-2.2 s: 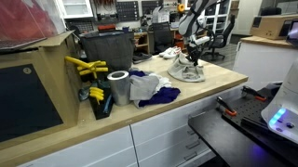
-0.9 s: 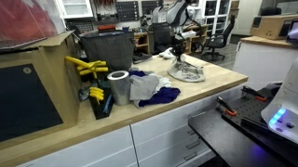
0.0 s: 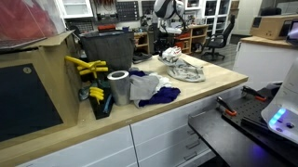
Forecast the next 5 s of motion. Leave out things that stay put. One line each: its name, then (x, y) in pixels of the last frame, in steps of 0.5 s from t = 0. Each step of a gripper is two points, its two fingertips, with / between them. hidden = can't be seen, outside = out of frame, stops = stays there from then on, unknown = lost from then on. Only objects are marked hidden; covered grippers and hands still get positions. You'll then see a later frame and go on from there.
grey patterned cloth: (183, 70) (180, 69) (178, 69) (177, 70) (177, 70) (177, 71) stops
gripper: (161, 56)/(160, 56) (155, 57)/(154, 57) (149, 59)/(149, 59) (146, 59)/(145, 59) (154, 56)/(147, 54) (174, 54)/(165, 54) (188, 56)/(182, 58) (193, 63)/(189, 66) (197, 68)/(196, 70) (200, 71)/(200, 71) (201, 73)/(201, 73)

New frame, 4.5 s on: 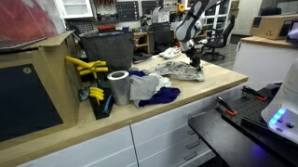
grey patterned cloth: (177, 71) (180, 71) (182, 71) (183, 71) stops
gripper: (200, 71)/(200, 71) (201, 73)/(201, 73) (209, 73)/(209, 73) (228, 73)/(228, 73) (231, 70)/(231, 70) (216, 62)/(216, 62) (212, 58)/(210, 60) (212, 58)/(209, 60) (211, 57)/(206, 60) (208, 56)/(202, 60) (209, 57)/(203, 61)

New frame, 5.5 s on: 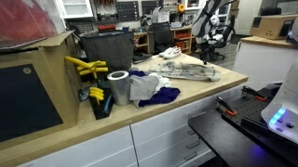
gripper: (211, 60)/(206, 64) (212, 62)/(208, 67) (211, 62)/(207, 67) (210, 64)/(208, 66) (209, 64)/(209, 64) (207, 58)/(206, 58) (206, 51)/(206, 51) (208, 49)/(206, 51) (206, 49)/(200, 54) (205, 57)/(199, 62) (204, 65)/(201, 66)

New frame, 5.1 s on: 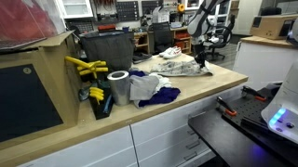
grey patterned cloth: (183, 68) (183, 68) (183, 69) (187, 70) (194, 71) (198, 72) stops
gripper: (204, 66)/(202, 68) (204, 71)/(204, 71) (206, 72)/(205, 72) (215, 72)/(215, 72) (233, 74)/(233, 74) (236, 71)/(234, 73) (221, 62)/(216, 66) (202, 61)/(194, 63) (193, 63)/(185, 64) (189, 68)/(180, 67) (186, 72)/(177, 72)

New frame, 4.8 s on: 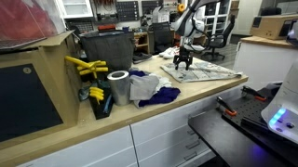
gripper: (186, 70)/(177, 70) (184, 73)/(178, 72) (181, 73)/(181, 73) (183, 72)/(178, 72) (185, 71)/(176, 70) (183, 72)/(173, 71) (183, 72)/(174, 71) (183, 73)/(180, 73) (182, 74)/(182, 74) (182, 73)/(182, 73) (184, 72)/(180, 72)

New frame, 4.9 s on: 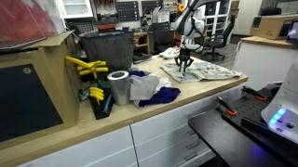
gripper: (184, 72)/(180, 72) (183, 74)/(183, 74) (183, 75)/(183, 75) (180, 69)/(179, 69) (173, 66)/(173, 66) (167, 70)/(167, 70) (171, 76)/(165, 75) (183, 69)/(171, 68) (197, 58)/(187, 59) (206, 48)/(196, 50) (211, 36)/(201, 38)

